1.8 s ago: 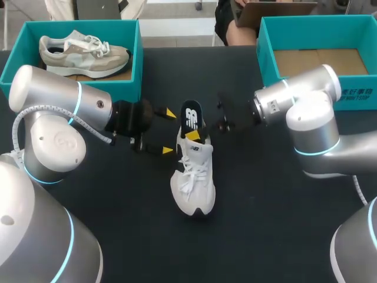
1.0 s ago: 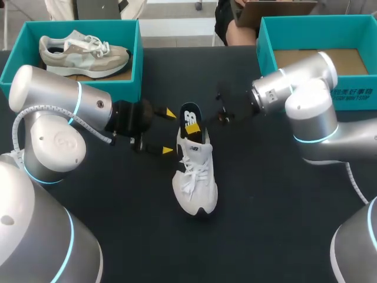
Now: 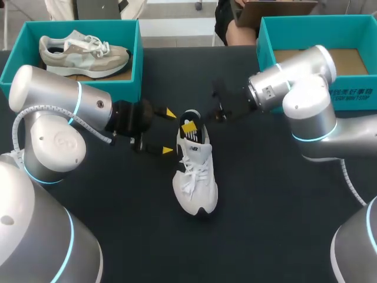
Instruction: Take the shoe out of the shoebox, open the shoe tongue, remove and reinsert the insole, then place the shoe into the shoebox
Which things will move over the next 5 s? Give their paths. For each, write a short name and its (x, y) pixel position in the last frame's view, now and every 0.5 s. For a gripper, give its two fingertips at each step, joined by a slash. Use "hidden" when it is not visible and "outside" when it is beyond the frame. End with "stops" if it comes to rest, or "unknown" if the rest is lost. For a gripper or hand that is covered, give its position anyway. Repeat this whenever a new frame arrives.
robot's left gripper: (173, 122)/(171, 151) (173, 122)/(171, 151) (173, 122)/(171, 151) (173, 122)/(171, 151) (172, 122)/(170, 150) (155, 111)/(150, 140) (135, 94)/(126, 123) (130, 94)/(122, 124) stops
robot's right gripper: (183, 133)/(184, 131) (183, 138)/(184, 137) (181, 132)/(182, 130) (176, 111)/(177, 108) (196, 111)/(198, 110) (204, 115)/(204, 115) (205, 123)/(205, 123) (200, 123)/(200, 123) (198, 125)/(198, 125) (195, 140)/(195, 140) (195, 150)/(195, 150)

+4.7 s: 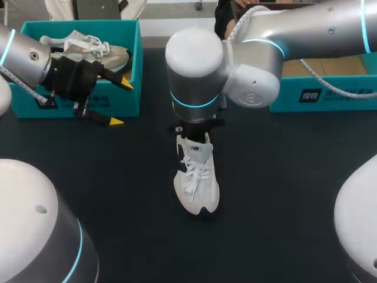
robot's right gripper: (195, 144)/(195, 144) (196, 149)/(196, 149) (195, 136)/(195, 136) (195, 142)/(195, 142) (197, 143)/(197, 143) (191, 150)/(198, 150) (178, 150)/(207, 146) (179, 151)/(210, 149) (185, 145)/(217, 141) (181, 159)/(208, 157) (190, 159)/(204, 158)

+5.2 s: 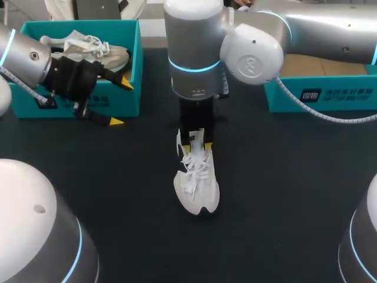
white sneaker with black logo: (196, 165) (196, 165) (196, 165) (196, 165) (196, 165) (196, 165) (196, 165) (198, 159) (213, 127) (229, 87) (231, 81)
black insole with white logo: hidden (195, 163) (195, 163) (195, 163) (195, 163) (195, 163) (195, 164) (198, 158) (212, 127) (229, 88) (231, 82)
robot's right gripper: (190, 153)/(203, 152) (195, 145)/(205, 144) (194, 144)/(204, 142) (182, 127)/(201, 115) (192, 132)/(204, 109) (193, 130)/(200, 106) (194, 133)/(197, 117) (197, 128)/(198, 123) (211, 92)/(212, 87) (220, 51)/(220, 46) (222, 47)/(222, 43)

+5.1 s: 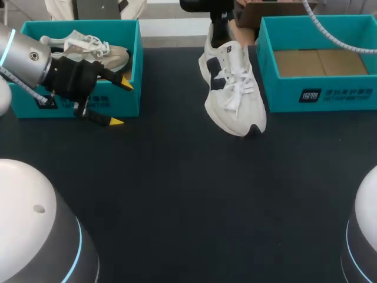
white sneaker with black logo: (232, 80) (232, 73) (261, 63) (291, 53) (320, 44) (367, 41) (376, 43) (376, 46) (363, 40) (355, 32) (352, 33)
robot's right gripper: (222, 47)/(222, 43) (226, 42)/(227, 37) (272, 26)/(272, 22) (304, 24)/(304, 20) (310, 25)/(310, 21) (359, 25)/(359, 22) outside outside outside outside outside

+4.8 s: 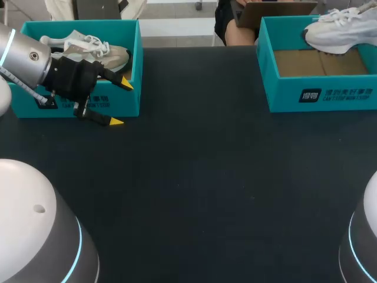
white sneaker with black logo: (354, 29) (348, 39) (343, 48) (338, 57) (337, 64) (336, 70) (335, 74) stops
black insole with white logo: hidden hidden hidden (338, 60) (337, 66) (336, 73) (335, 77) hidden hidden hidden hidden
robot's right gripper: outside outside outside outside outside outside (376, 84)/outside (375, 88)/outside (374, 89)/outside (370, 88)/outside (370, 84)/outside

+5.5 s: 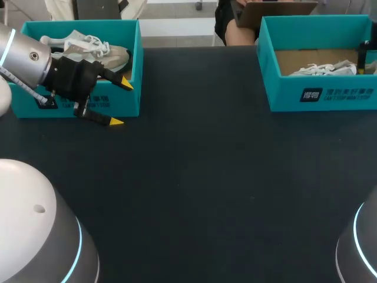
robot's left gripper: (130, 94)/(122, 124) (130, 94)/(122, 124) (130, 94)/(122, 124) (120, 78)/(107, 108) (110, 66)/(87, 88) (98, 58)/(72, 73) (73, 48)/(46, 51) (67, 43)/(42, 44) (64, 40)/(38, 39) (59, 32)/(37, 31) (48, 37)/(36, 36)
robot's right gripper: (363, 77)/outside (366, 58)/outside (356, 54)/outside stops

